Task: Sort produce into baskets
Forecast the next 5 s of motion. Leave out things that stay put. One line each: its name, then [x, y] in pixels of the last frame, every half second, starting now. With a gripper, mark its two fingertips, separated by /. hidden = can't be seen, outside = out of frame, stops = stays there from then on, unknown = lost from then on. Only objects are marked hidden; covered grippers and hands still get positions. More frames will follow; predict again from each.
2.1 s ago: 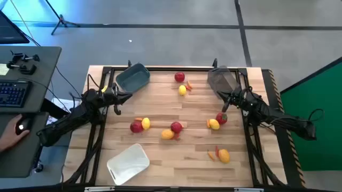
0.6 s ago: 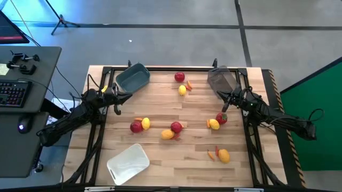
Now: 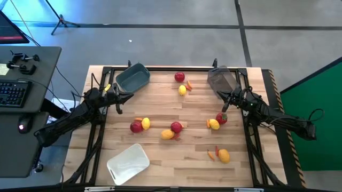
robot's left gripper: [134, 95]/[134, 95] [133, 95]/[133, 95] [130, 88]/[130, 88] [128, 87]/[128, 87] [125, 82]/[125, 82] [126, 81]/[126, 81] [122, 75]/[122, 75] [137, 79]/[137, 79] [150, 91]/[150, 91] [154, 104]/[154, 105] [136, 117]/[137, 122]

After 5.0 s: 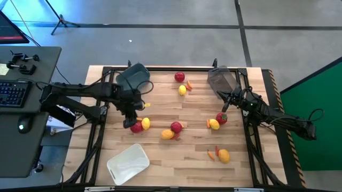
robot's left gripper: [136, 117]/[137, 122] [134, 119]/[136, 128] [132, 122]/[135, 132] [132, 117]/[134, 125] [136, 121]/[137, 124] [136, 119]/[136, 121] [139, 119]/[145, 124] [142, 119]/[150, 123] [143, 119]/[151, 123] [142, 120]/[150, 124] [147, 119]/[152, 122]

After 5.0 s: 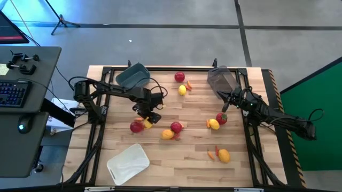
yellow lemon: [148, 123] [152, 99] [140, 78] [138, 76] [138, 77] [140, 75] [140, 75] [140, 74] hidden [140, 74] [140, 74]
robot's left gripper: [147, 119]/[152, 122] [150, 96]/[154, 98] [137, 76]/[142, 76] [136, 73]/[140, 74] [134, 74]/[141, 76] [136, 68]/[143, 70] [142, 63]/[149, 65] [144, 66]/[150, 69] [162, 78]/[166, 83] [173, 94]/[176, 101] [179, 97]/[182, 103]

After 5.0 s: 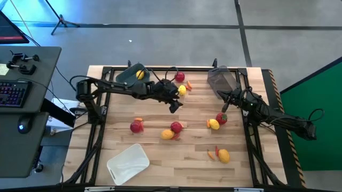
yellow lemon: [182, 90] [182, 90] [182, 90] [182, 90] [181, 89] [171, 85] [154, 82] [138, 78] [140, 76] [141, 77] hidden
robot's left gripper: [179, 97]/[182, 103] [175, 91]/[181, 94] [175, 89]/[183, 90] [177, 90]/[185, 90] [176, 90]/[183, 91] [175, 90]/[178, 91] [151, 83]/[155, 85] [133, 83]/[137, 84] [138, 82]/[141, 84] [137, 81]/[143, 83] [138, 74]/[143, 77]

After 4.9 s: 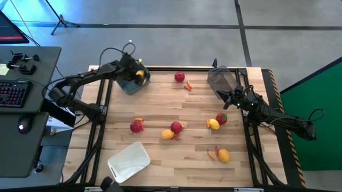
yellow lemon: [214, 124] [214, 124] [214, 124] [214, 124] [214, 124] [214, 124] [215, 125] [217, 125] [221, 124] [226, 126] [227, 126]
red tomato: [222, 118] [222, 118] [222, 118] [222, 118] [222, 118] [222, 118] [222, 118] [223, 118] [228, 116] [229, 117] hidden
robot's left gripper: [136, 76]/[142, 79] [146, 73]/[149, 76] [151, 81]/[153, 83] [157, 87]/[158, 90] [163, 94]/[164, 96] [165, 92]/[166, 95] stops
robot's right gripper: [217, 91]/[217, 91] [217, 90]/[217, 90] [218, 94]/[218, 94] [218, 95]/[220, 93] [213, 102]/[216, 99] [210, 116]/[214, 112] [211, 122]/[215, 117] [211, 124]/[214, 118] [216, 123]/[218, 117] [227, 125]/[226, 118] [226, 126]/[227, 122]

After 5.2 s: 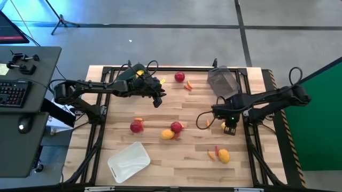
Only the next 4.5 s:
yellow lemon: [227, 126] [226, 125] [227, 125] [222, 126] [201, 118] [183, 107] [182, 100] [181, 94] stops
robot's left gripper: [165, 92]/[166, 94] [165, 92]/[166, 94] [165, 92]/[166, 94] [165, 91]/[166, 94] [168, 97]/[169, 98] [174, 97]/[174, 98] [177, 95]/[176, 100] [178, 93]/[176, 98] [184, 93]/[182, 99] [185, 93]/[183, 98]
robot's right gripper: [230, 126]/[231, 124] [226, 130]/[227, 121] [225, 130]/[226, 122] [225, 131]/[226, 127] [194, 126]/[195, 123] [181, 101]/[182, 99] [183, 91]/[183, 89] stops

